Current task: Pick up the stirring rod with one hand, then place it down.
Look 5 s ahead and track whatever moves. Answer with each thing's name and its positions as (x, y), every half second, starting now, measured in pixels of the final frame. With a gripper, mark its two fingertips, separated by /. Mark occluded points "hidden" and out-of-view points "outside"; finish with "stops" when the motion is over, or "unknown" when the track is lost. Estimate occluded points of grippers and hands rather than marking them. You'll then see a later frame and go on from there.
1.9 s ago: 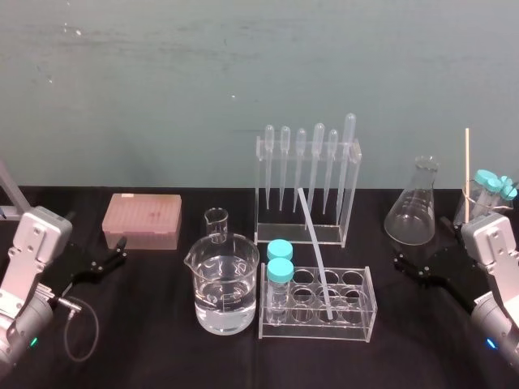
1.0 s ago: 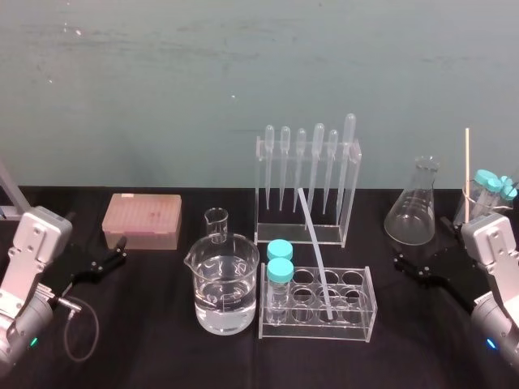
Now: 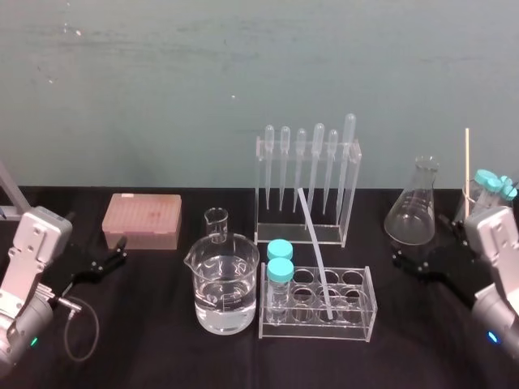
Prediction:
translucent white stirring rod: (317, 254) (317, 254) (317, 254) (317, 254) (317, 254) (318, 253) (320, 250) (321, 239) (334, 217) (350, 154) (360, 139)
robot's right gripper: (391, 239)/(434, 216) (334, 200)/(370, 184) (293, 216)/(329, 201) (282, 225)/(318, 210) (285, 223)/(315, 210) (294, 219)/(308, 213) (301, 217)/(305, 216) (301, 208)/(305, 206) (320, 185)/(324, 182) (343, 108)/(347, 106) (350, 100)/(354, 98)

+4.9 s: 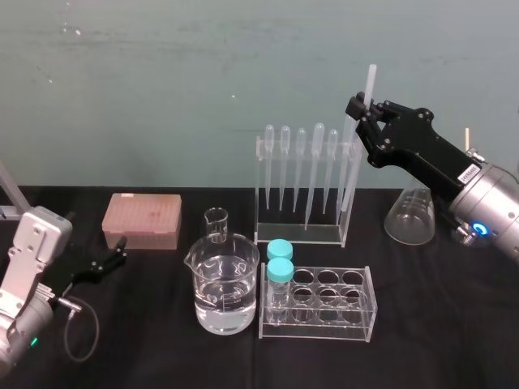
translucent white stirring rod: (360, 139) (358, 141) (354, 143) (351, 145) (349, 147) (349, 148) (349, 149) (349, 152) (347, 154) (346, 156) (345, 159)
robot's right gripper: (350, 100)/(354, 98) (347, 103)/(351, 100) (343, 105)/(347, 103) (340, 108)/(343, 106) (338, 109)/(341, 107) (338, 110)/(342, 108) (338, 112)/(342, 110) (338, 114)/(342, 112) (336, 117)/(340, 115) (335, 120)/(339, 117) (334, 121)/(338, 119)

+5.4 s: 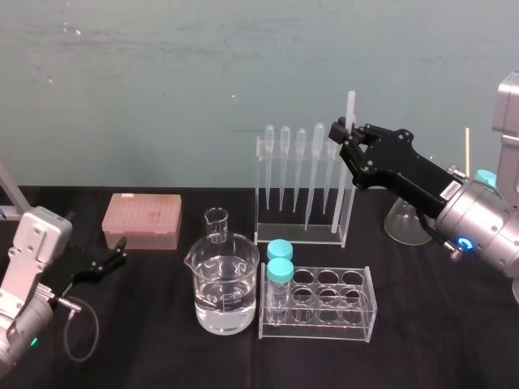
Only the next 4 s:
translucent white stirring rod: (344, 162) (339, 202) (334, 216) (329, 231) (327, 245) (327, 251) (317, 252) (312, 255) (311, 256)
robot's right gripper: (332, 125)/(335, 123) (325, 168)/(328, 166) (320, 181)/(323, 179) (315, 196)/(318, 194) (313, 214)/(316, 212) (312, 222)/(315, 220) (306, 223)/(317, 215) (297, 229)/(324, 208) (369, 206)/(411, 195)

